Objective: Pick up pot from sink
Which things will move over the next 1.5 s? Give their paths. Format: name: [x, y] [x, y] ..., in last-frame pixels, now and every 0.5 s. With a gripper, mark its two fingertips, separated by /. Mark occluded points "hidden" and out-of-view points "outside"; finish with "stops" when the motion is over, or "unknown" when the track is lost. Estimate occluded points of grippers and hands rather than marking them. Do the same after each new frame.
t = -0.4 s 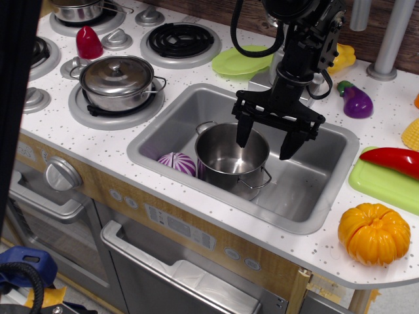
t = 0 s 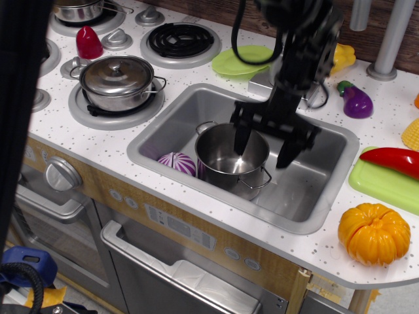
open steel pot: [232, 159] [234, 155] [233, 141] [232, 127]
black robot gripper: [238, 154]/[280, 167] [235, 169]/[273, 179] [246, 154]/[272, 164] [258, 139]/[271, 149]

